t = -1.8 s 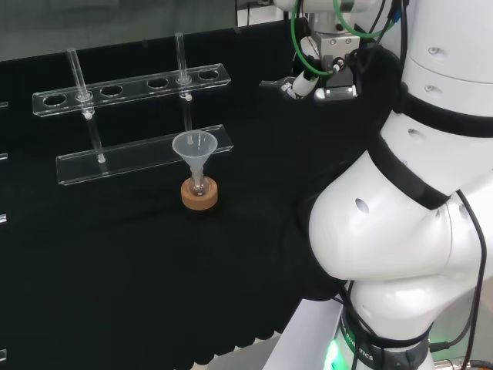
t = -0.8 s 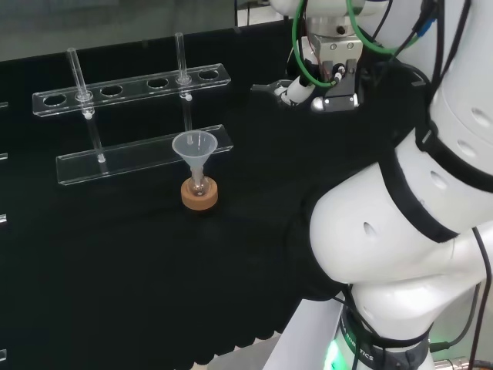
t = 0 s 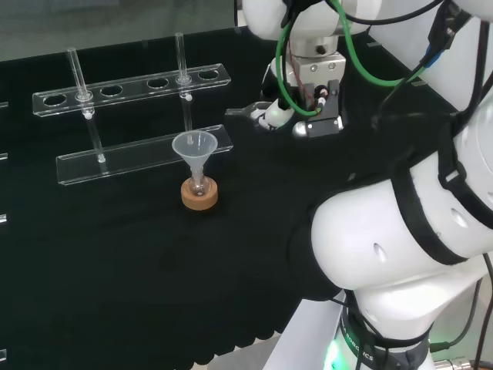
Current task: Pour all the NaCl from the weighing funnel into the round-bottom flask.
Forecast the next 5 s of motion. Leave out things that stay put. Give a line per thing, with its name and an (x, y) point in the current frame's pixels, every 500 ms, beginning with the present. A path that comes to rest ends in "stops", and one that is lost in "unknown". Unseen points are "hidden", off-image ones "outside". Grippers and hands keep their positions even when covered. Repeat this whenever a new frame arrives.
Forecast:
clear glass weighing funnel: (251, 113) (238, 119) (228, 124) (222, 127) (220, 127) (219, 128) stops
white NaCl powder: (257, 114) (243, 121) (234, 125) (228, 128) (225, 129) (223, 130) (221, 132) (214, 143) (204, 165) (201, 182) (199, 192)
robot's hand: (267, 116) (253, 124) (244, 125) (237, 128) (237, 125) (238, 123) (234, 125) (237, 122) (236, 124) (228, 114) (236, 116)

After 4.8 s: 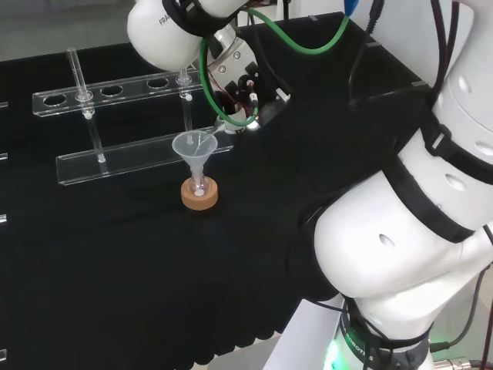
clear glass weighing funnel: (216, 127) (216, 126) (213, 128) (213, 127) (213, 125) (212, 124) (211, 124) (209, 125) (208, 125) (206, 124) (195, 109)
robot's hand: (235, 118) (236, 116) (232, 115) (232, 115) (230, 114) (229, 112) (228, 112) (225, 111) (225, 109) (224, 108) (208, 90)

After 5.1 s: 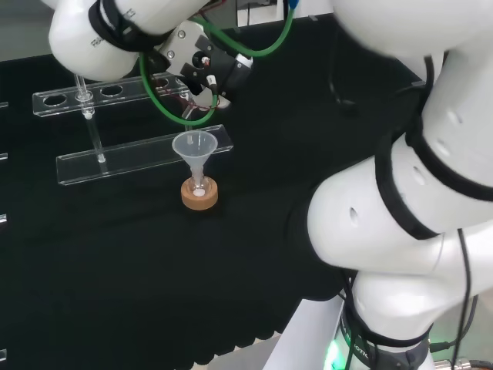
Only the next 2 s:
clear glass weighing funnel: (193, 106) (208, 122) (214, 118) (216, 105) (220, 96)
robot's hand: (208, 87) (231, 103) (234, 101) (232, 92) (237, 89)

